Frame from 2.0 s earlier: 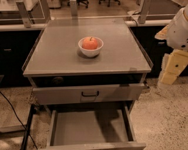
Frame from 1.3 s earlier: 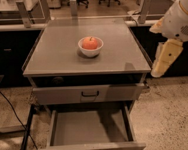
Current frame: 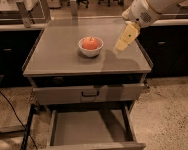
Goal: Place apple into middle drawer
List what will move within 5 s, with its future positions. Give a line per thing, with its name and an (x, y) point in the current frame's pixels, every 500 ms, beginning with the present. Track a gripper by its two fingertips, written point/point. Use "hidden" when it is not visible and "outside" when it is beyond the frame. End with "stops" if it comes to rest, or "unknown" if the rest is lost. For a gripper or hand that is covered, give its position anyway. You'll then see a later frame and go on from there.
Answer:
yellow-fingered robot gripper: (116, 52)/(123, 16) (107, 48)/(113, 15) (99, 46)/(105, 17) (92, 45)/(98, 20) (89, 45)/(95, 23) (89, 45)/(95, 25) (89, 45)/(94, 28) (89, 46)/(94, 30) (89, 47)/(94, 32) (89, 48)/(93, 33) (88, 48)/(92, 34)

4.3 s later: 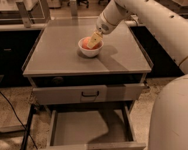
red apple: (90, 44) (89, 44) (88, 45) (87, 45) (87, 46) stops
white bowl: (91, 47) (90, 47) (90, 47) (89, 48) (89, 49) (88, 49) stops
yellow-fingered robot gripper: (89, 48)/(93, 33) (88, 48)/(92, 34) (87, 49)/(91, 35) (86, 50)/(90, 36) (83, 52)/(88, 38) (83, 51)/(87, 40) (83, 53)/(86, 42) (82, 52)/(85, 43) (83, 50)/(86, 39) (83, 48)/(87, 34) (84, 47)/(88, 30)

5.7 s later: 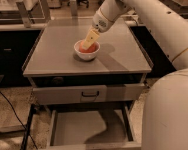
red apple: (87, 48) (87, 48) (86, 48) (84, 48) (82, 48) (82, 49) (81, 49) (81, 49) (81, 49) (83, 41) (85, 29)
white bowl: (87, 50) (87, 50) (87, 50) (86, 51) (85, 51) (85, 51) (85, 51) (84, 52) (83, 52) (84, 51) (84, 51)
yellow-fingered robot gripper: (84, 49)/(88, 32) (84, 48)/(88, 33) (83, 50)/(87, 34) (81, 52)/(85, 37) (80, 54)/(83, 39) (80, 55)/(82, 40) (80, 56)/(82, 42) (80, 56)/(81, 44) (80, 56)/(81, 45) (81, 50)/(83, 38) (83, 38)/(85, 25)

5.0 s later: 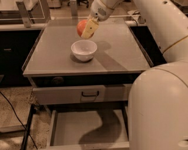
red apple: (85, 29) (101, 14) (110, 11) (116, 15) (123, 25) (121, 38) (109, 60) (108, 67) (105, 82) (100, 101) (98, 114)
yellow-fingered robot gripper: (83, 38)/(85, 25) (98, 23)/(101, 10) (106, 21)/(110, 7) (112, 26)/(116, 11) (117, 35)/(122, 19) (114, 50)/(121, 29) (102, 75)/(108, 49) (101, 81)/(107, 56) (98, 95)/(104, 71) (95, 113)/(99, 91) (93, 125)/(97, 104)

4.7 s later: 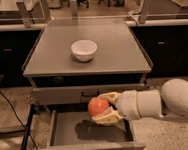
red apple: (99, 108) (97, 117) (95, 120) (93, 123) (91, 125) (91, 127) (89, 127) (88, 126) (88, 124) stops
yellow-fingered robot gripper: (93, 119)/(98, 97) (92, 128)/(96, 107) (91, 129)/(95, 111) (89, 131)/(92, 115) (88, 133)/(91, 118) (87, 135)/(90, 120) (86, 135)/(89, 120) (85, 133)/(88, 119) (85, 130)/(88, 117) stops

